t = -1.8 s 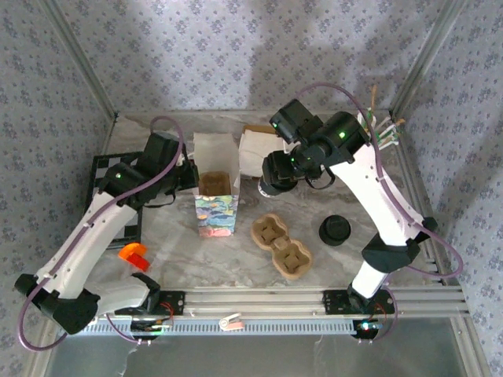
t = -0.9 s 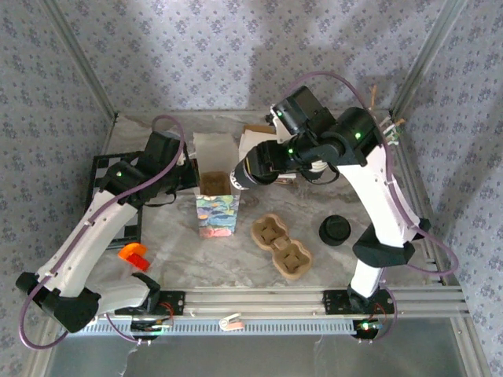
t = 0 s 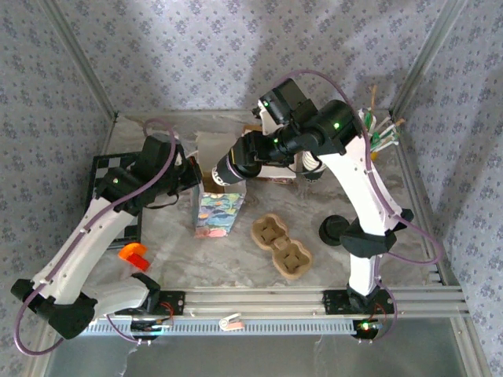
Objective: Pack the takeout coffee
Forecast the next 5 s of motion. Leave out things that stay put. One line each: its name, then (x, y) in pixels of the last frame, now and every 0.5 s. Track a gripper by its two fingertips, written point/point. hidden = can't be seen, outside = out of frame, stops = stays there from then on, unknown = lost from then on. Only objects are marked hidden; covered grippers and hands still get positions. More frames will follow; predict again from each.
black lidded coffee cup: (233, 169) (233, 180) (233, 189) (232, 196) (232, 199) (232, 201) (232, 203) hidden hidden hidden hidden
colorful paper bag: (219, 183) (232, 187) (233, 188) (232, 189) (231, 190) (230, 191) stops
robot's left gripper: (197, 172)/(197, 172) (208, 176)/(208, 176) (209, 180)/(209, 180) (207, 182)/(207, 181) (204, 183)/(204, 183) (203, 184)/(203, 184) (203, 184)/(203, 184) (202, 185)/(202, 185) stops
robot's right gripper: (238, 159)/(258, 161) (235, 169)/(256, 169) (226, 182)/(246, 179) (224, 188)/(243, 184) (224, 193)/(243, 188) (225, 196)/(244, 191) (225, 200)/(243, 195) (227, 205)/(245, 200) (227, 208)/(245, 203) (225, 210)/(243, 205) (224, 212)/(242, 207)

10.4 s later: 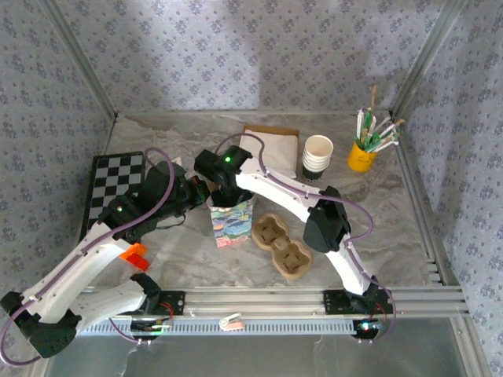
robot's right gripper: (224, 216)/(242, 211) (225, 216)/(242, 211) (224, 215)/(241, 210) (223, 216)/(243, 209) (221, 216)/(244, 209) (218, 216)/(246, 208) (217, 216)/(246, 207) (217, 215)/(246, 207) (218, 214)/(247, 206) stops

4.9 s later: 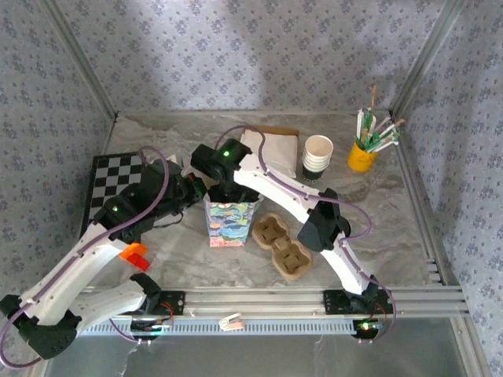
robot's right gripper: (219, 211)/(249, 204) (220, 210)/(250, 203) (220, 208)/(250, 204) (218, 207)/(248, 204) (218, 206)/(248, 203) (219, 205)/(250, 202) (218, 203)/(248, 200) (219, 203)/(249, 200) (219, 200)/(249, 197) (221, 196)/(248, 194) (222, 186)/(245, 185)

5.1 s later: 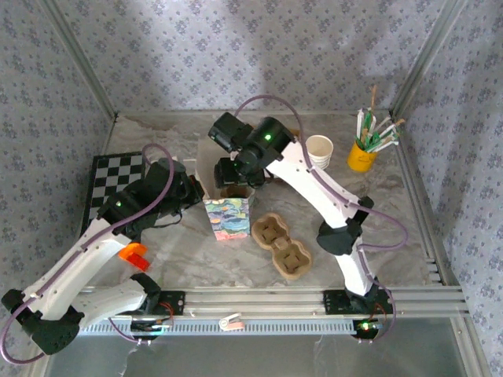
brown wrapped straw: (363, 145) (363, 145) (363, 145) hidden hidden hidden hidden (362, 145) (351, 137) (338, 127) (324, 117)
robot's left gripper: (198, 189)/(199, 189) (189, 192)/(201, 186) (162, 188)/(181, 180) (143, 191)/(165, 181) (138, 194)/(161, 183) (137, 187)/(162, 177) (138, 182)/(164, 172) (139, 180)/(165, 170) (139, 178)/(164, 168) (136, 174)/(162, 163) (128, 179)/(155, 168)
robot's right gripper: (224, 184)/(245, 183) (239, 174)/(258, 173) (275, 161)/(293, 163) (306, 158)/(321, 162) (327, 153)/(342, 158) (352, 146)/(367, 151) (362, 139)/(372, 141) (365, 133)/(370, 134) (369, 129)/(369, 130) (376, 114)/(377, 114) (348, 99)/(348, 99)

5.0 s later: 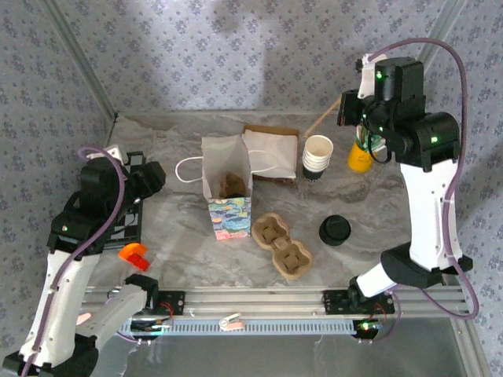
black lidded coffee cup: hidden hidden (233, 203) (233, 203) (232, 204) (226, 204) (211, 205) (201, 205) stops
colorful paper bag: (228, 185) (228, 185) (228, 185) (228, 185) (226, 185) (219, 185) (204, 187) (194, 188) stops
brown wrapped straw: (324, 117) (254, 140) (223, 180) (221, 179) (222, 179) (222, 178) (206, 180) (195, 181) stops
robot's left gripper: (128, 180)/(154, 168) (125, 187)/(151, 174) (127, 187)/(152, 174) (159, 177)/(182, 167) (189, 166)/(207, 161) (197, 160)/(197, 160) (178, 162)/(178, 162) (168, 165)/(179, 162) (162, 165)/(174, 161) stops
robot's right gripper: (347, 99)/(347, 99) (271, 112)/(271, 112) (231, 140)/(244, 131) (285, 146)/(300, 142) (276, 155)/(288, 152) (268, 162)/(279, 159) (252, 175)/(268, 166) (251, 174)/(266, 163) (256, 167)/(262, 163) (258, 165)/(259, 165) (260, 160)/(261, 160)

